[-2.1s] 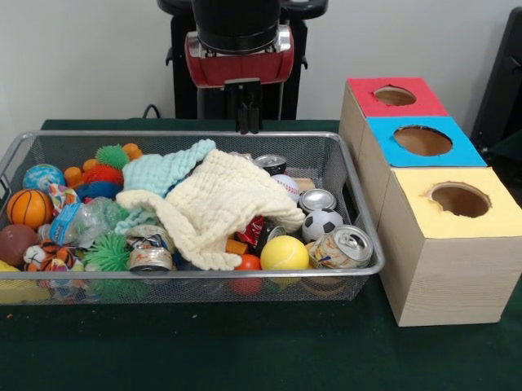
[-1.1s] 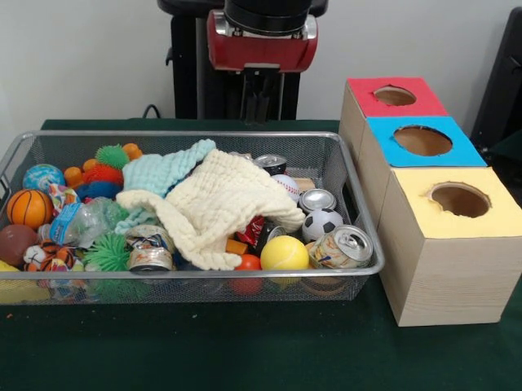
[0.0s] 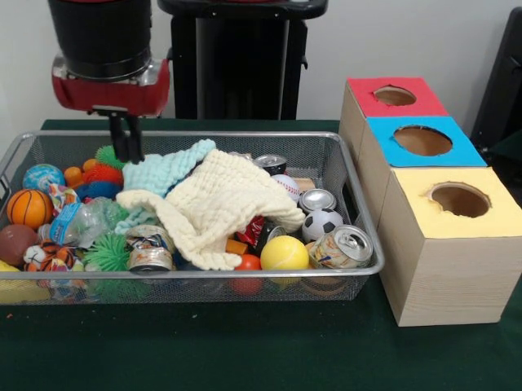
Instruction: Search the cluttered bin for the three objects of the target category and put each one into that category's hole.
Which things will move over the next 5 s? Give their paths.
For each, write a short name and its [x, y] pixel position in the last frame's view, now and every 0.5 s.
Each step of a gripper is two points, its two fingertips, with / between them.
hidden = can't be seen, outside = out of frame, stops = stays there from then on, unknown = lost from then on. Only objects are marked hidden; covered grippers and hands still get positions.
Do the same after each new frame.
robot gripper: [124, 160]/[136, 162] [86, 169]/[98, 170] [54, 177]/[67, 180] [47, 182]/[60, 184] [43, 185]/[55, 187] [32, 186]/[44, 188] [31, 186]/[43, 189] [33, 187]/[45, 190] stops

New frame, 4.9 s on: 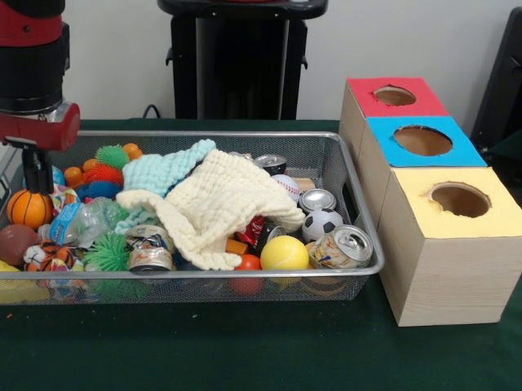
robot gripper: [33, 191]/[46, 194] [29, 189]/[42, 191] [29, 189]/[41, 192] [27, 190]/[40, 192] [26, 190]/[38, 193] [26, 188]/[38, 191] [27, 186]/[39, 188] [25, 185]/[41, 188] [11, 182]/[56, 191] [18, 184]/[64, 192] [62, 192]/[108, 197]

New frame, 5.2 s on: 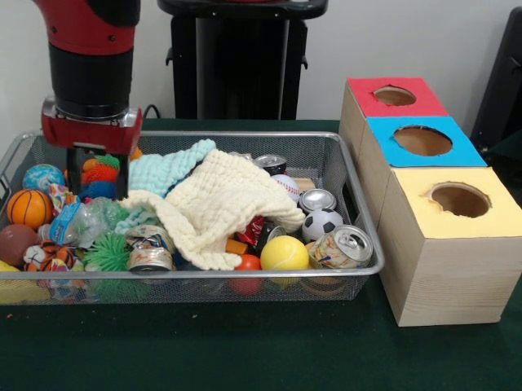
crushed clear plastic bottle with blue label: [80, 224] [80, 226] [73, 222] [72, 218] [72, 218] [69, 217] [66, 212] stops
robot gripper: [75, 194]/[122, 199] [87, 206]/[132, 210] [57, 196]/[98, 201] [60, 184]/[99, 188] [73, 191]/[113, 195] [58, 185]/[96, 189] [49, 176]/[83, 180] [64, 181]/[98, 185] [77, 193]/[113, 195] [83, 199]/[120, 199] [85, 188]/[121, 188]

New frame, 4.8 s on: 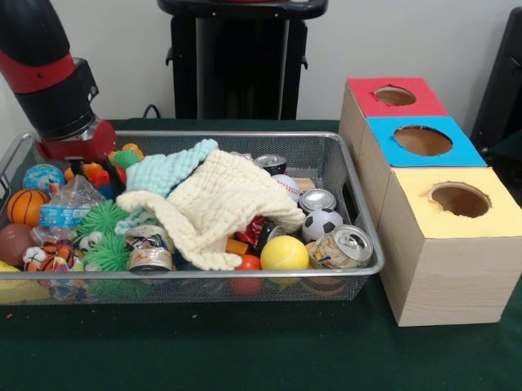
crushed clear plastic bottle with blue label: [68, 211] [68, 211] [66, 213] [61, 212] [47, 204] [42, 205] stops
robot gripper: [84, 192]/[122, 193] [88, 177]/[121, 177] [89, 182]/[125, 182] [77, 181]/[115, 182] [27, 165]/[63, 171] [0, 150]/[2, 158] [1, 157]/[15, 167] [2, 172]/[46, 184] [0, 178]/[43, 191] [0, 169]/[42, 182] [5, 162]/[48, 177]

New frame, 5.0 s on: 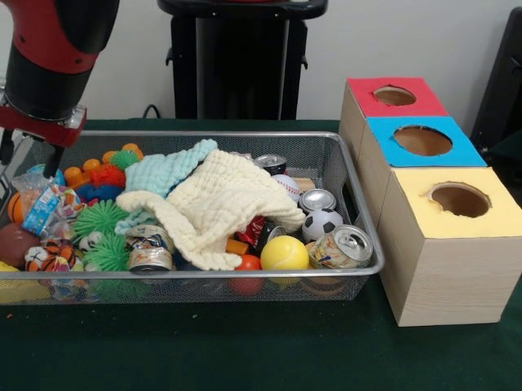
crushed clear plastic bottle with blue label: [42, 205] [42, 205] [42, 207] [45, 209] [48, 209] [51, 208] [54, 208] [55, 207] [54, 205] [43, 203] [40, 203]
robot gripper: [5, 162]/[48, 177] [11, 166]/[55, 180] [25, 193]/[68, 205] [39, 201]/[81, 214] [56, 201]/[98, 215] [62, 203]/[104, 216] [68, 202]/[111, 214] [70, 203]/[113, 214] [68, 200]/[109, 212] [51, 197]/[90, 209] [45, 195]/[82, 209]

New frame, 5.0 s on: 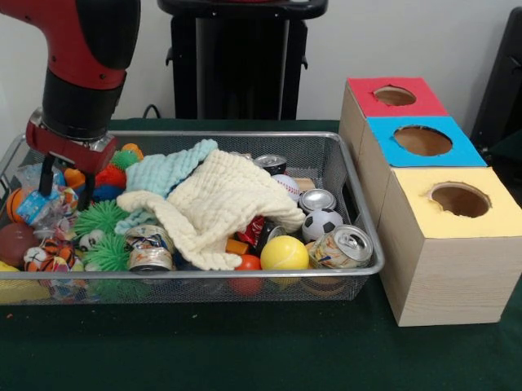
robot gripper: [45, 195]/[82, 209] [42, 194]/[80, 209] [29, 156]/[68, 174] [5, 118]/[36, 137] [0, 138]/[9, 158] [0, 160]/[21, 181] [2, 166]/[40, 186] [17, 173]/[56, 192] [29, 183]/[67, 200] [37, 188]/[76, 204] [33, 186]/[71, 202]

